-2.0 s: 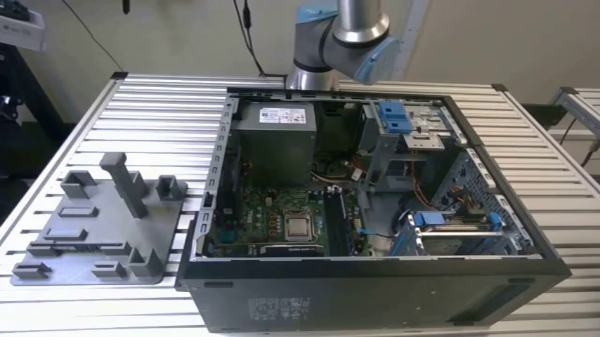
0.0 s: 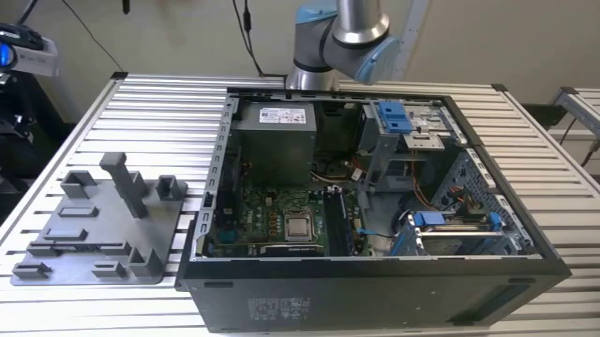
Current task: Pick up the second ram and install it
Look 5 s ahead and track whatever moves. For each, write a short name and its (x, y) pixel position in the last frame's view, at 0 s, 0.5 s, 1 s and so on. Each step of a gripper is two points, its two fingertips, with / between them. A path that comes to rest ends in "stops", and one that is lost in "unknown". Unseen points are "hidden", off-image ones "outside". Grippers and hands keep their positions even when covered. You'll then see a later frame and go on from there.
gripper: (32, 164)/(15, 192) (36, 169)/(19, 198) (39, 175)/(23, 203) (42, 181)/(26, 209) (45, 186)/(29, 215) (48, 191)/(33, 220) (51, 197)/(36, 225) (53, 202)/(39, 230) (56, 207)/(43, 235) (59, 210)/(46, 238) (63, 214)/(50, 242)

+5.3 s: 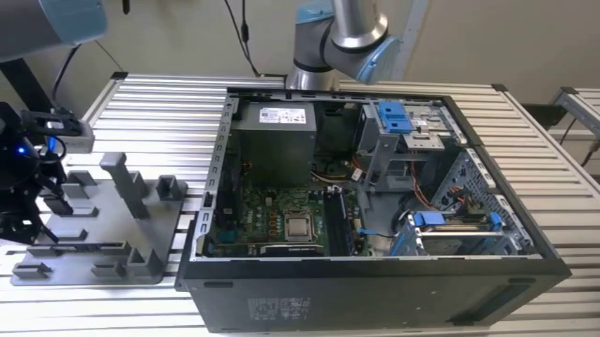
gripper: (64, 216)/(52, 244) (67, 220)/(55, 247) (70, 223)/(59, 251) (73, 226)/(62, 254) (76, 229)/(65, 256) (79, 231)/(69, 257) (82, 233)/(72, 259) (83, 234)/(73, 260) (83, 234)/(73, 260) (82, 238)/(75, 257) (81, 243)/(77, 252)

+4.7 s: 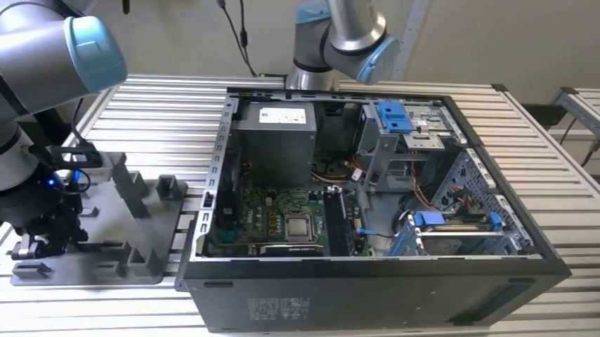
RAM stick: (79, 248) (78, 247) (78, 247) (77, 246) (76, 246) (74, 245) (73, 244) (72, 243) (70, 242) (68, 240) (67, 238)
gripper: (82, 240)/(76, 255) (81, 243)/(77, 252) (80, 245)/(78, 250) (79, 246)/(79, 249) (79, 246)/(79, 249) (79, 246)/(79, 248) (78, 245)/(77, 247) (76, 243)/(76, 245) (75, 241)/(74, 243) (72, 238)/(71, 241) (71, 238)/(70, 240)

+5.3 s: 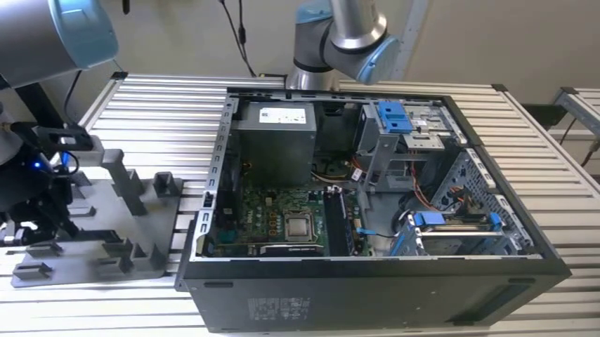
RAM stick: (66, 237) (64, 235) (62, 232) (60, 230) (58, 227) (56, 225) (53, 222) (50, 219) (48, 216) (45, 213) (42, 209)
gripper: (70, 236)/(69, 239) (68, 234)/(67, 236) (66, 232)/(65, 234) (64, 230)/(63, 232) (62, 227)/(61, 230) (59, 224)/(58, 227) (56, 221)/(55, 223) (54, 218)/(52, 221) (51, 216)/(50, 218) (49, 213)/(48, 216) (46, 209)/(44, 212)

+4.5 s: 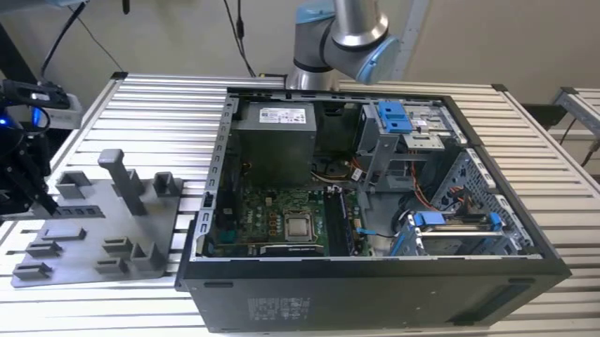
RAM stick: (45, 213) (42, 209) (39, 205) (36, 201) (33, 198) (30, 195) (27, 191) (24, 187) (21, 183) (17, 179) (12, 173)
gripper: (49, 213)/(48, 216) (46, 209)/(44, 212) (42, 205)/(40, 208) (38, 201)/(36, 204) (34, 197)/(33, 200) (31, 194)/(29, 196) (27, 190)/(26, 193) (24, 187)/(22, 189) (20, 182)/(18, 185) (16, 178)/(14, 181) (11, 173)/(9, 175)

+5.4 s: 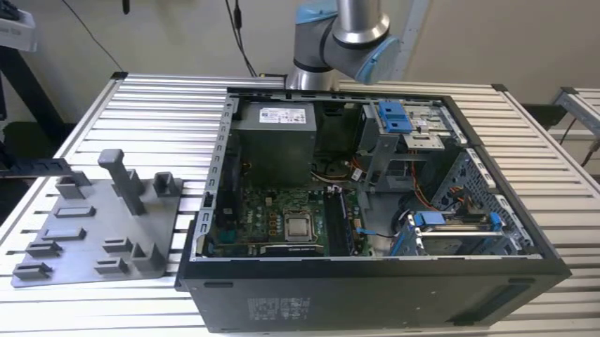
RAM stick: (8, 168) (6, 163) (5, 157) (3, 151) (1, 146) (1, 146) (1, 146) (3, 146) (9, 146) (15, 146) (21, 146)
gripper: (6, 168)/(5, 171) (1, 163)/outside outside outside outside outside outside outside outside (5, 145)/(3, 147) (15, 145)/(13, 147)

